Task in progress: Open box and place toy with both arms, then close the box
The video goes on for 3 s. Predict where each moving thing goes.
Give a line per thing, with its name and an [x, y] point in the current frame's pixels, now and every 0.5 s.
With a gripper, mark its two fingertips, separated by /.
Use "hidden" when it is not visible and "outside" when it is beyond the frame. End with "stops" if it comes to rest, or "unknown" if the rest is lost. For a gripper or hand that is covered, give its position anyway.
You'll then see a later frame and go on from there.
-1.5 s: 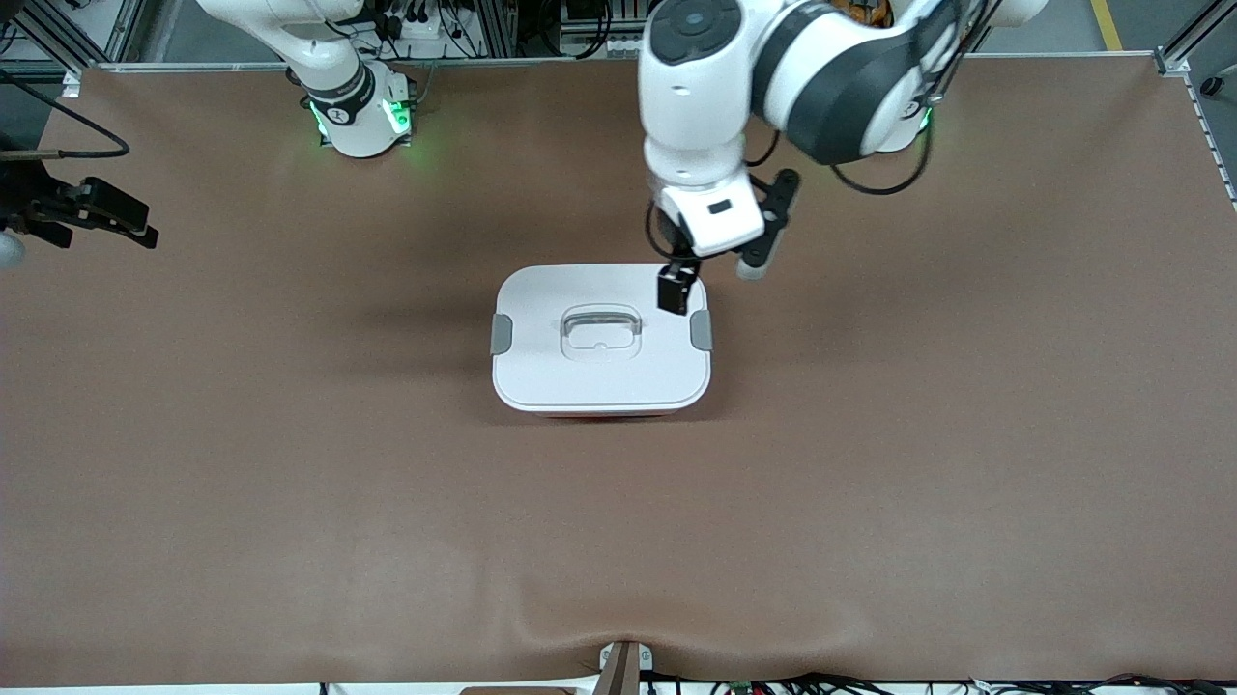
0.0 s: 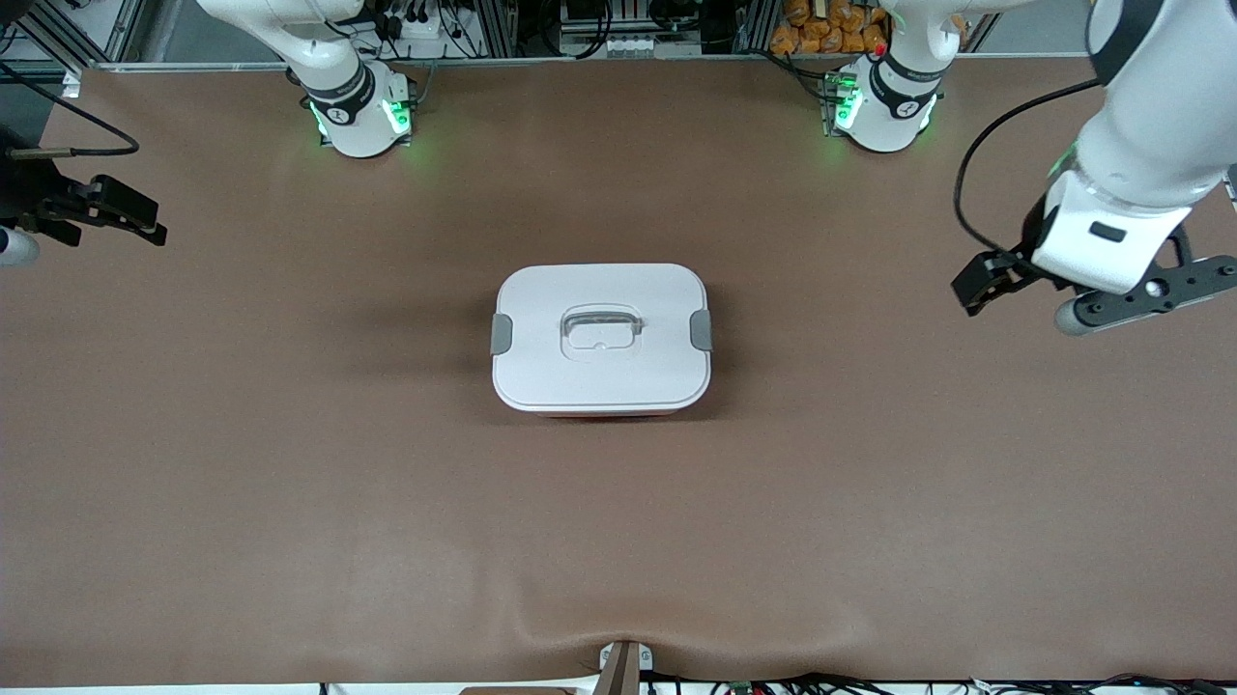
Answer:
robot's left gripper: [972, 307]/[1053, 284] [1028, 266]/[1114, 254] [1037, 219]/[1118, 208] stops

